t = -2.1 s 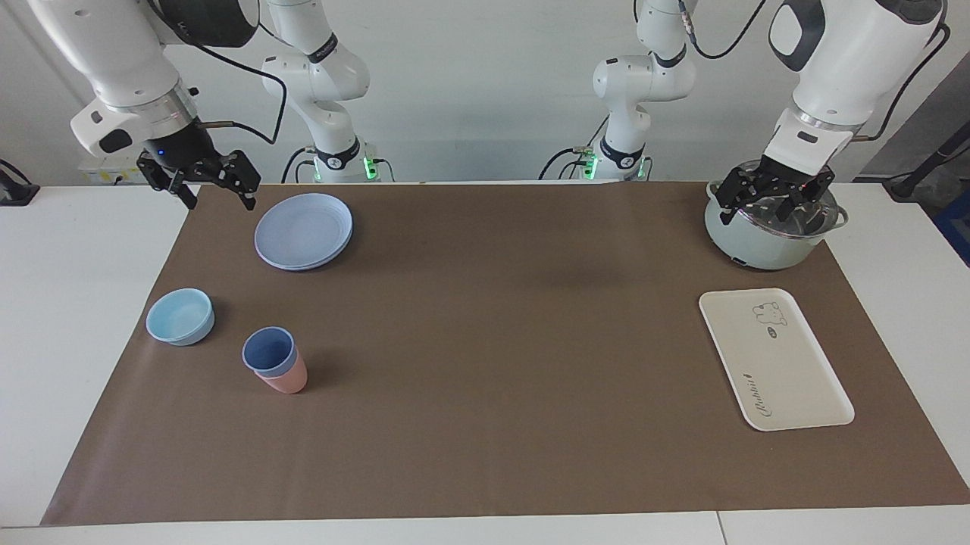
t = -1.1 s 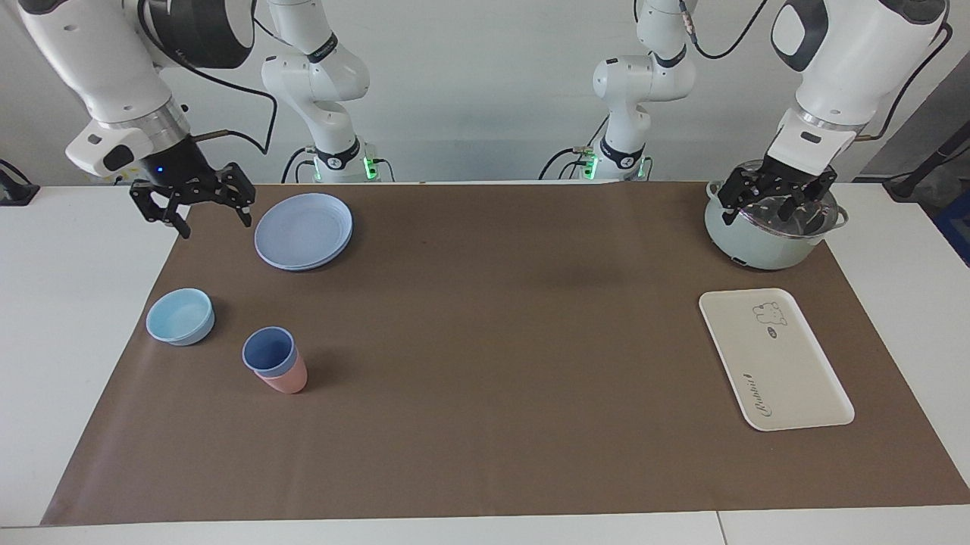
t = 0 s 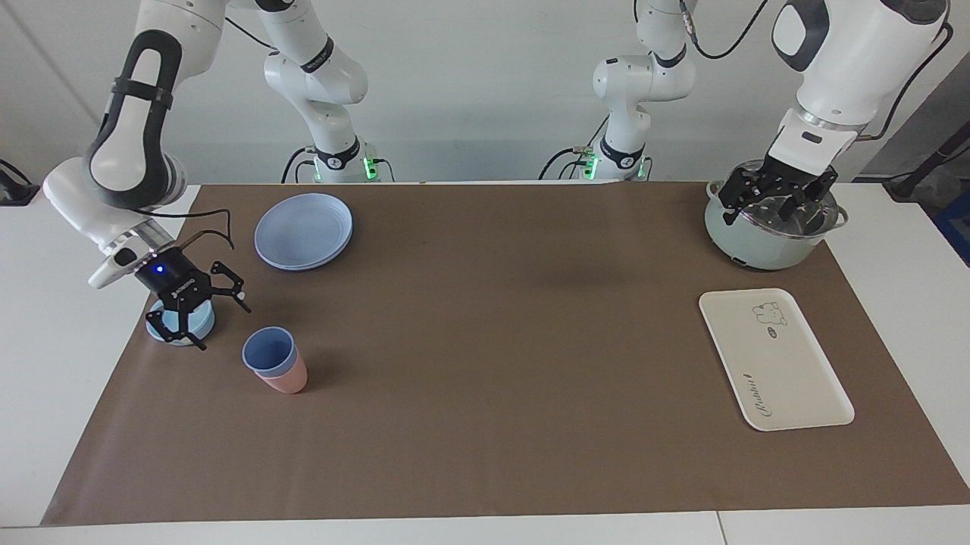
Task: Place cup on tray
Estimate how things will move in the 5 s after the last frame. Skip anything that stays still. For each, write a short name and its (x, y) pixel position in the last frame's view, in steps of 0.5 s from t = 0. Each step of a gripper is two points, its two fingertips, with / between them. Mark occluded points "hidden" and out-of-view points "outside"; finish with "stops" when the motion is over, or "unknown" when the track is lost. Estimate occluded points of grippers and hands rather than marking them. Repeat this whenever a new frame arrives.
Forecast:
blue cup: (274, 359) (274, 359) (274, 359) (274, 359) (274, 359) (274, 359) (275, 358) (281, 351) (312, 314) (372, 289) (413, 272)
pink cup: (280, 366) (280, 366) (280, 366) (280, 366) (280, 366) (280, 366) (281, 365) (286, 359) (311, 321) (363, 294) (395, 277)
robot's left gripper: (731, 220)/(783, 216) (731, 220)/(783, 216) (731, 220)/(783, 216) (731, 220)/(783, 216) (731, 220)/(783, 216) (731, 220)/(783, 216) (731, 220)/(783, 216) (723, 219)/(775, 216) (689, 216)/(738, 218) (539, 237)/(576, 241) (458, 265)/(484, 264)
robot's right gripper: (206, 347)/(248, 313) (235, 371)/(272, 336) (253, 376)/(290, 341) (255, 378)/(292, 343) (258, 380)/(295, 345) (263, 382)/(301, 347) (267, 382)/(300, 351) (273, 375)/(308, 343) (297, 338)/(333, 305) (377, 309)/(410, 279) (395, 293)/(423, 264)

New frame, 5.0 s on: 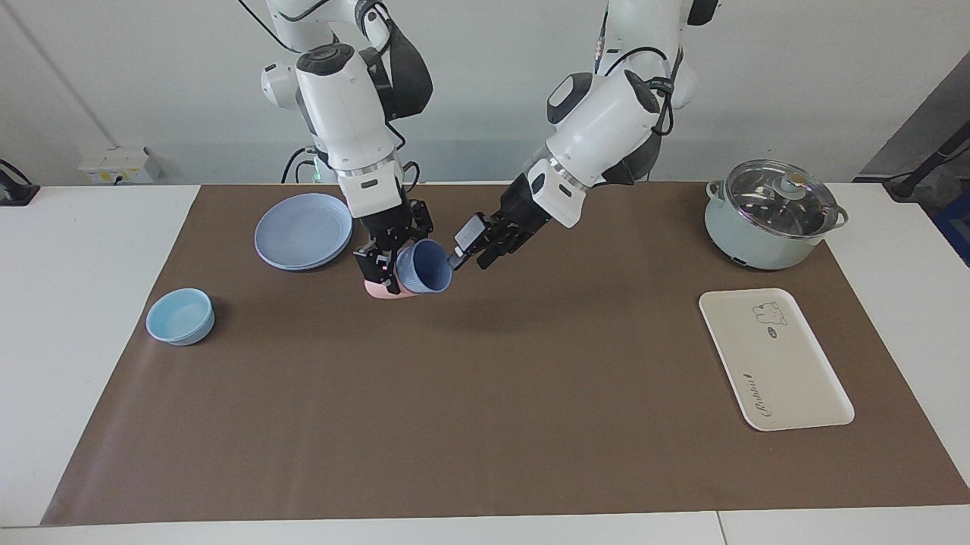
blue cup: (415, 271) (412, 271) (411, 272) (419, 276) (477, 291) (605, 327) (737, 331) (796, 327) (799, 343) (800, 351) (800, 353)
pink cup: (397, 276) (396, 276) (393, 280) (392, 280) (394, 281) (382, 299) (337, 334) (300, 359) (297, 370) stops
robot's left gripper: (456, 265)/(482, 265) (442, 279)/(459, 278) (439, 276)/(441, 276) (441, 276)/(443, 276) (505, 289)/(507, 288) (628, 329)/(630, 328) (786, 326)/(788, 326) (826, 323)/(828, 323) (829, 346)/(831, 345) (816, 348)/(832, 346) (809, 302)/(848, 304)
robot's right gripper: (395, 293)/(423, 264) (396, 294)/(423, 265) (389, 297)/(417, 268) (389, 297)/(418, 269) (394, 298)/(421, 270) (371, 317)/(405, 289) (321, 356)/(362, 325) (279, 380)/(321, 351) (270, 386)/(310, 359) (280, 386)/(319, 361) (278, 385)/(322, 356)

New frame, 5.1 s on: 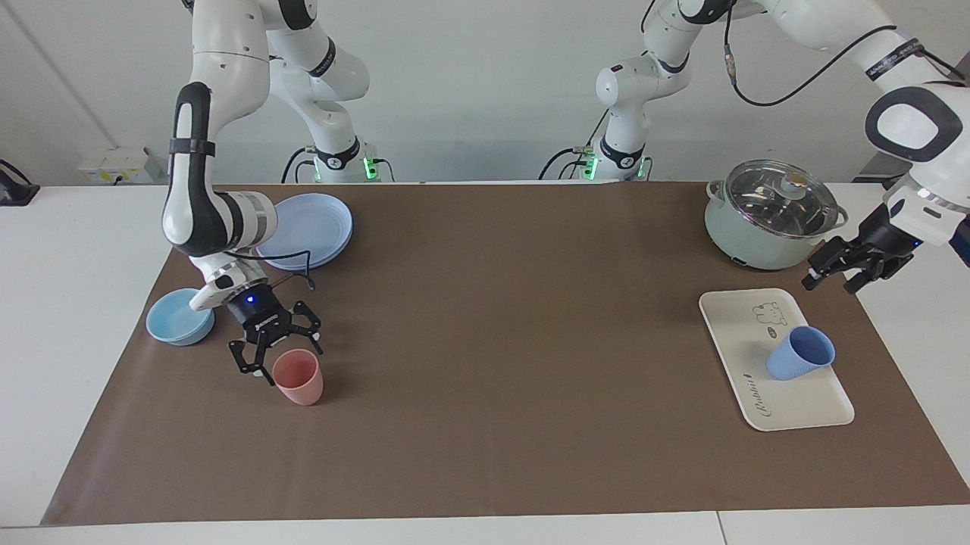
robot's left gripper: (810, 285)/(849, 288) (776, 208)/(823, 210) (741, 214)/(798, 212) (736, 206)/(788, 206) stops
robot's right gripper: (278, 385)/(321, 356) (275, 373)/(323, 348) (286, 361)/(336, 338) (276, 364)/(324, 338) (264, 352)/(312, 320) (229, 304)/(281, 279) (210, 251)/(264, 244) (188, 192)/(245, 189) (191, 193)/(247, 190) (182, 195)/(240, 194) (191, 196)/(248, 194)

